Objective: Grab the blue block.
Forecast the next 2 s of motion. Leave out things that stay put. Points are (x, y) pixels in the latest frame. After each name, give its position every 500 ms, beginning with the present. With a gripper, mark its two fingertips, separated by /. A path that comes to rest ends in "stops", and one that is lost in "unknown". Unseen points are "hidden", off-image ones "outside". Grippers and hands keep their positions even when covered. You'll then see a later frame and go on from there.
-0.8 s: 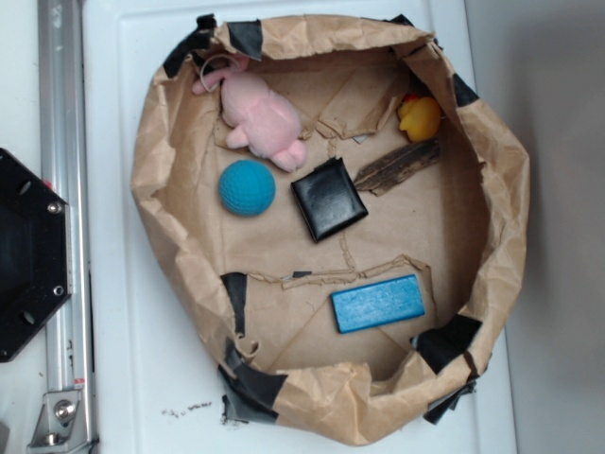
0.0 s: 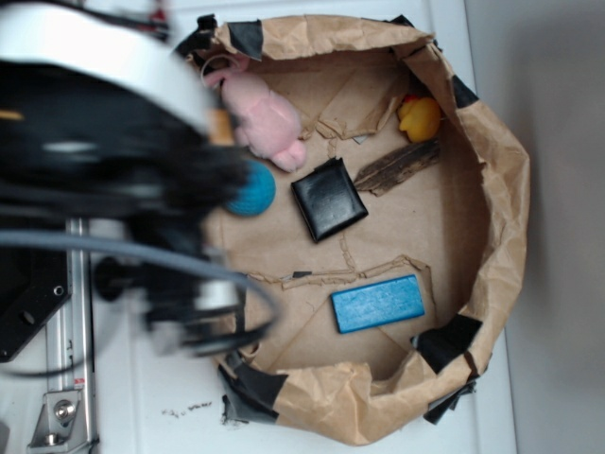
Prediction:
blue rectangular block: (377, 304) (377, 304) hidden (369, 312) (323, 244)
teal dimpled ball: (247, 187) hidden (249, 190) (241, 199) hidden
black robot gripper: (177, 267)/(182, 161) (319, 279)/(320, 178) (370, 318)/(368, 231) (375, 333)/(372, 277) (331, 265)/(327, 214)

